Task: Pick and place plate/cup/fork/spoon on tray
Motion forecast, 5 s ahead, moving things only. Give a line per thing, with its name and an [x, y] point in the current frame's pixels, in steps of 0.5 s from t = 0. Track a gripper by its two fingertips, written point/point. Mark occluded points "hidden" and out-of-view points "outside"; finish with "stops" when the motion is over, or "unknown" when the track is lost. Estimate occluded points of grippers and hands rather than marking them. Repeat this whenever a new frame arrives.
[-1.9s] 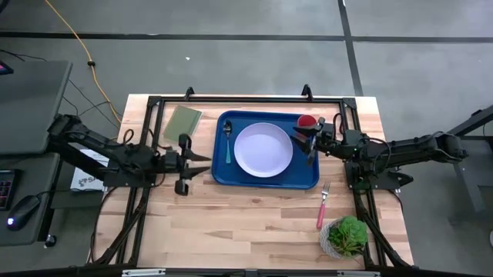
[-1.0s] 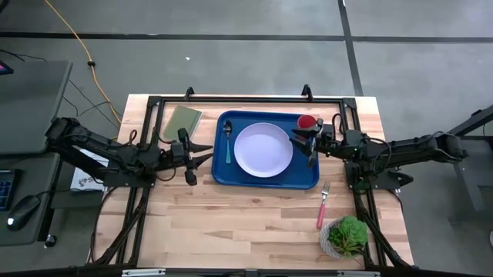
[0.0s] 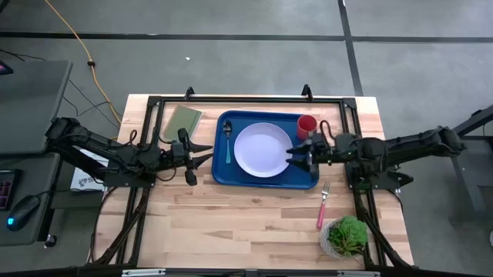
fork with pink handle: [323, 205] [323, 205] [323, 205] [323, 205] [323, 205] [323, 205] [323, 205] [323, 205] [322, 204] [321, 204] [297, 194]
robot's right gripper: [286, 160]/[286, 152] [317, 181]/[323, 177] [324, 186]/[332, 183] [321, 185]/[328, 182] [316, 185]/[324, 182] [316, 184]/[324, 181] [316, 184]/[323, 182] [318, 183]/[322, 182] [320, 184]/[321, 184] [321, 184]/[322, 184] [296, 177]/[296, 177]

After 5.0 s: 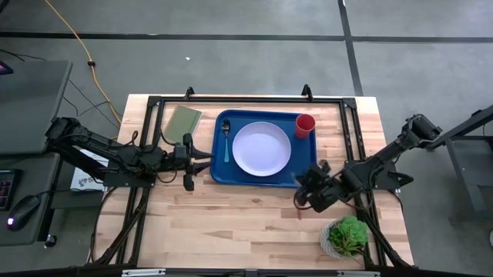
fork with pink handle: [297, 194] [263, 185] [245, 180] [239, 181] [237, 179] [235, 170] [229, 154] [228, 147] [230, 147] [229, 146] [226, 142]
robot's left gripper: [215, 157]/[215, 162] [225, 160]/[226, 166] [237, 159]/[237, 170] [239, 163]/[238, 174] [239, 169]/[238, 171] [239, 167]/[238, 167] [229, 148]/[229, 148] [228, 140]/[228, 140] [230, 140]/[230, 140] [233, 141]/[233, 141] [227, 129]/[227, 129]
robot's right gripper: [296, 177]/[296, 177] [262, 169]/[262, 169] [244, 166]/[244, 166] [238, 168]/[238, 168] [237, 169]/[237, 169] [239, 166]/[239, 165] [251, 163]/[255, 153] stops

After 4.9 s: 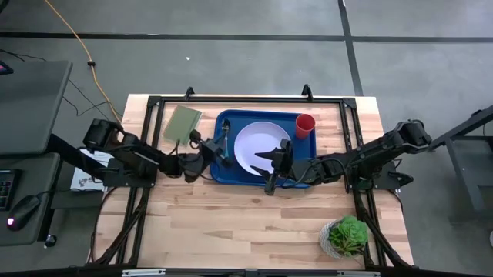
fork with pink handle: [226, 143] [229, 137] [234, 137] [235, 137] [235, 151] [239, 157] [240, 158] [233, 147] stops
lavender plate: [263, 149] [263, 149] [268, 150] [271, 151] stops
robot's left gripper: [226, 132]/[226, 132] [229, 124]/[229, 124] [231, 125]/[231, 125] [233, 123]/[233, 123] [235, 143]/[235, 143] [239, 149]/[239, 149] [240, 149]/[240, 149] [234, 138]/[234, 138] [232, 134]/[232, 134] [235, 137]/[235, 137] [237, 137]/[237, 137]
robot's right gripper: [252, 166]/[256, 155] [252, 166]/[256, 155] [252, 166]/[256, 155] [251, 168]/[255, 157] [254, 173]/[257, 162] [241, 170]/[243, 159] [237, 171]/[240, 161] [247, 167]/[250, 157] [256, 165]/[260, 155] stops

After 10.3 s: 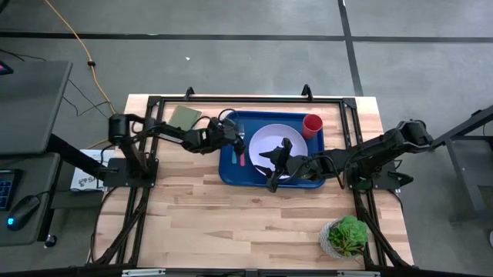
robot's left gripper: [238, 131]/[238, 131] [228, 136]/[228, 136] [209, 144]/[209, 144] [204, 155]/[204, 155] [188, 151]/[188, 151] [181, 147]/[181, 147] [173, 137]/[173, 137] [176, 137]/[176, 137] [178, 139]/[178, 139] [186, 145]/[186, 145] [189, 147]/[189, 147]
robot's right gripper: [256, 166]/[260, 156] [267, 166]/[271, 157] [298, 149]/[303, 139] [308, 150]/[311, 142] [308, 150]/[311, 141] [308, 150]/[311, 141] [308, 149]/[311, 141] [307, 141]/[312, 134] [304, 145]/[309, 138] stops

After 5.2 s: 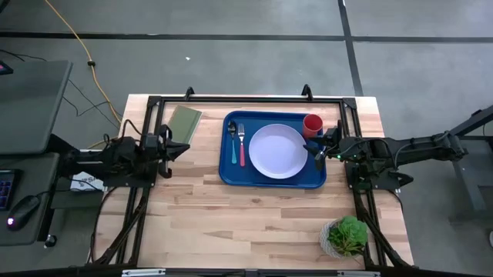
robot's right gripper: [303, 145]/[308, 138] [303, 146]/[308, 139] [304, 149]/[308, 141] [308, 150]/[312, 142] [309, 156]/[309, 155] [311, 163]/[311, 163] [312, 162]/[312, 162] [309, 163]/[309, 163] stops

